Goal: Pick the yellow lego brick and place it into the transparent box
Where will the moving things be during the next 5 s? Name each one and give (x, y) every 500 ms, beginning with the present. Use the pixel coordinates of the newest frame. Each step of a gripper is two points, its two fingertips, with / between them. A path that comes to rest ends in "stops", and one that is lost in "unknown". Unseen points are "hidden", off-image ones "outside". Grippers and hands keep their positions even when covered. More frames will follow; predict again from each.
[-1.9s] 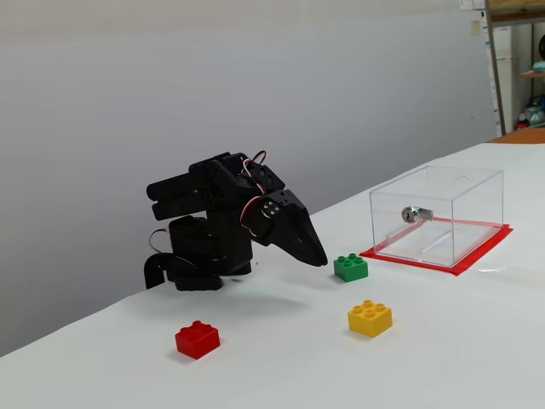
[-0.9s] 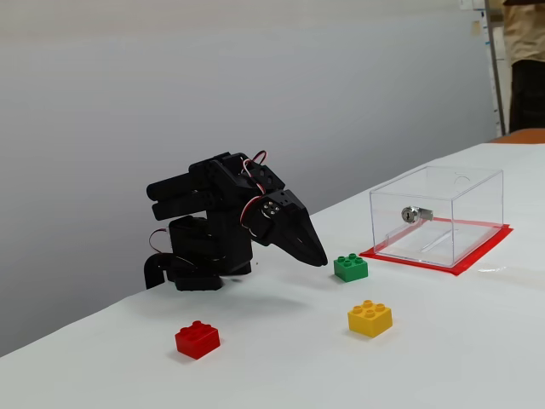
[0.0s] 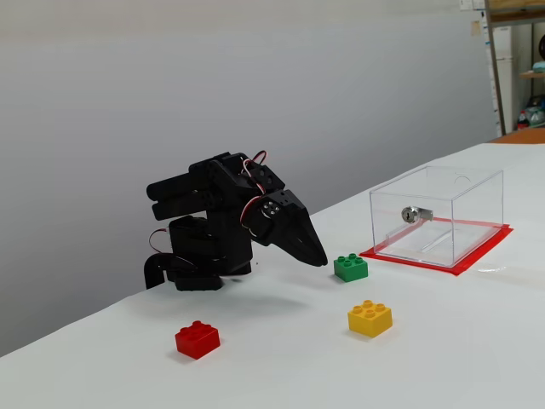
gripper: (318, 280)/(318, 280) (318, 280)/(318, 280) (318, 252)/(318, 252) (309, 239)/(290, 247) (316, 228)/(287, 240) (350, 230)/(322, 244) (366, 251)/(340, 268) (377, 271)/(351, 289) (378, 293)/(351, 312) (383, 312)/(357, 332) (383, 314)/(356, 335)

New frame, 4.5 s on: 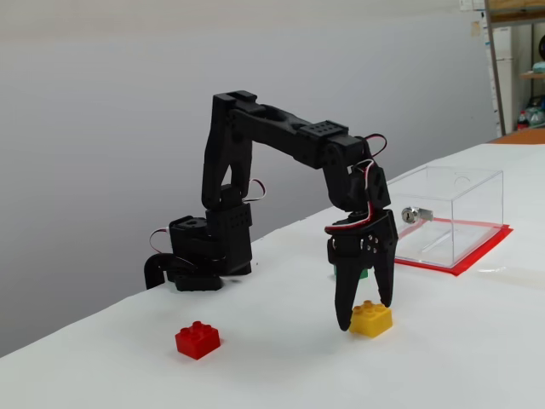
yellow lego brick: (370, 319) (370, 319) (370, 319) (374, 316) (383, 295) (389, 244) (384, 183) (390, 134) (408, 114) (419, 121) (431, 136)
gripper: (383, 312)/(357, 332) (383, 314)/(356, 335) (383, 315)/(366, 329) (383, 315)/(372, 323) (390, 298)/(380, 306) (399, 244)/(388, 250) (387, 188)/(376, 193) (396, 136)/(390, 139) (407, 109)/(409, 111) (417, 117)/(423, 119) (427, 135)/(434, 137)

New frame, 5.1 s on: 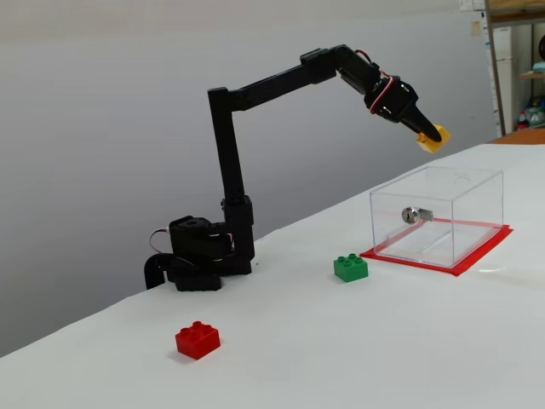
yellow lego brick: (433, 139) (433, 139) (437, 219) (438, 228) stops
gripper: (429, 135)/(436, 137) (429, 136)/(436, 138) (429, 136)/(441, 139) (429, 136)/(441, 139) (432, 130)/(443, 133) (417, 121)/(418, 122) (377, 133)/(375, 135) (344, 186)/(344, 187) (321, 233)/(321, 233) (315, 269)/(315, 269) (314, 282)/(314, 282)

